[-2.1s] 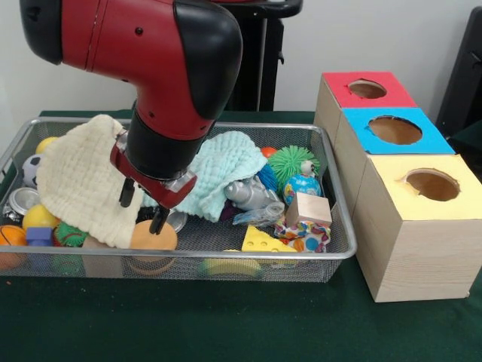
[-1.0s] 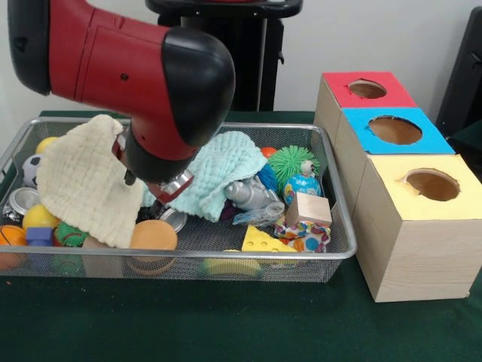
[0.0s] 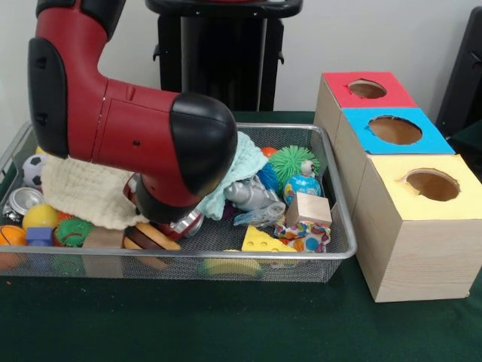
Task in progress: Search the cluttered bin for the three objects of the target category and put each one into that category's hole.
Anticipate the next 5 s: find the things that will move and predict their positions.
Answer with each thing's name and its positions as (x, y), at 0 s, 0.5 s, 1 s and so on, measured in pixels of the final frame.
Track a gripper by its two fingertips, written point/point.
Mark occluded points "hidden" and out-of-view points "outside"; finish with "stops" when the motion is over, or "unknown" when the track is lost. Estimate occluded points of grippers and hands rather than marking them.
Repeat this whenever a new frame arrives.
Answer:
cream cloth: (93, 178) (94, 179) (97, 179) (99, 180) (100, 180) (101, 181) (102, 181) (104, 180) (109, 178) stops
toy hamburger: (151, 246) (152, 246) (157, 246) (160, 248) (158, 249) (160, 250) (161, 250) (164, 250) stops
black drink can: (181, 220) (183, 220) hidden hidden (178, 228) (183, 228) (186, 226) (192, 223) (202, 217) (209, 207) (204, 208)
gripper: (157, 237)/(137, 219) (160, 240)/(140, 222) (169, 247)/(148, 229) (163, 249)/(141, 232) (159, 251)/(135, 236) (169, 245)/(145, 231) (171, 245)/(148, 230) (179, 241)/(157, 226) (190, 234)/(169, 218) (199, 221)/(179, 205) (193, 219)/(173, 203)

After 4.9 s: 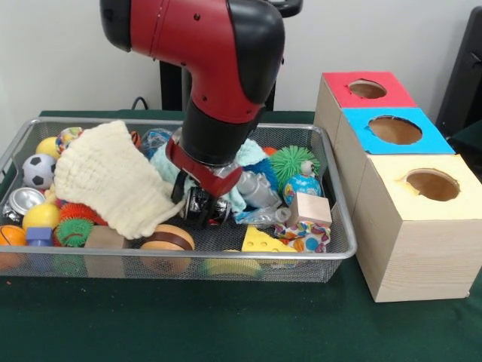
toy hamburger: (167, 250) (167, 250) (166, 250) (166, 250) (166, 250) (166, 250) (166, 250) (164, 250) (157, 250) stops
black drink can: (206, 207) (197, 213) (201, 222) (207, 223) (203, 222) (200, 225) stops
gripper: (195, 219)/(175, 203) (184, 224)/(164, 207) (187, 243)/(166, 228) (192, 243)/(172, 227) (187, 236)/(168, 220) (188, 230)/(169, 213) (186, 228)/(168, 210) (173, 230)/(157, 211) (163, 228)/(149, 209) (171, 229)/(157, 209) (171, 231)/(158, 211)

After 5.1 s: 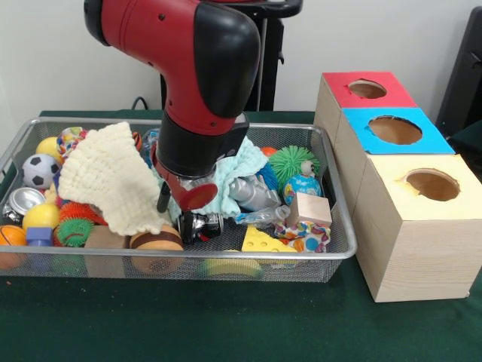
toy hamburger: (157, 250) (155, 250) (151, 250) (147, 250) (150, 250) (157, 250) stops
gripper: (171, 231)/(158, 211) (170, 234)/(157, 214) (169, 247)/(156, 225) (162, 242)/(150, 220) (143, 234)/(132, 211) (142, 236)/(130, 212) (145, 243)/(135, 217) (147, 253)/(146, 226) (155, 239)/(157, 214) (186, 209)/(186, 185) (168, 214)/(170, 192)

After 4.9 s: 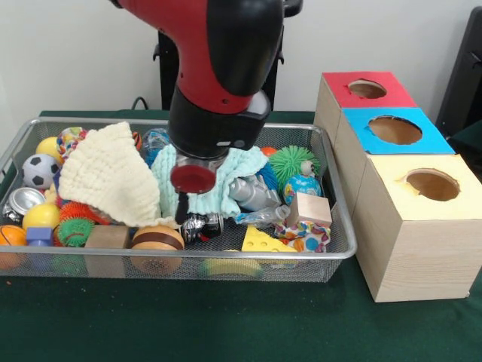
gripper: (174, 213)/(175, 190) (142, 212)/(146, 190) (134, 212)/(139, 190) (138, 224)/(142, 202) (141, 224)/(144, 201) (143, 212)/(147, 188) (127, 219)/(131, 194) (103, 234)/(109, 209) (121, 245)/(125, 219) (142, 248)/(144, 221) (143, 248)/(144, 222)

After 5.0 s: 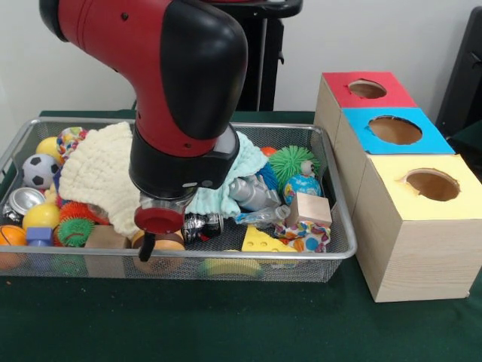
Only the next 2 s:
gripper: (143, 248)/(144, 222) (145, 255)/(146, 228) (152, 269)/(152, 242) (151, 269)/(151, 242) (146, 253)/(147, 227)

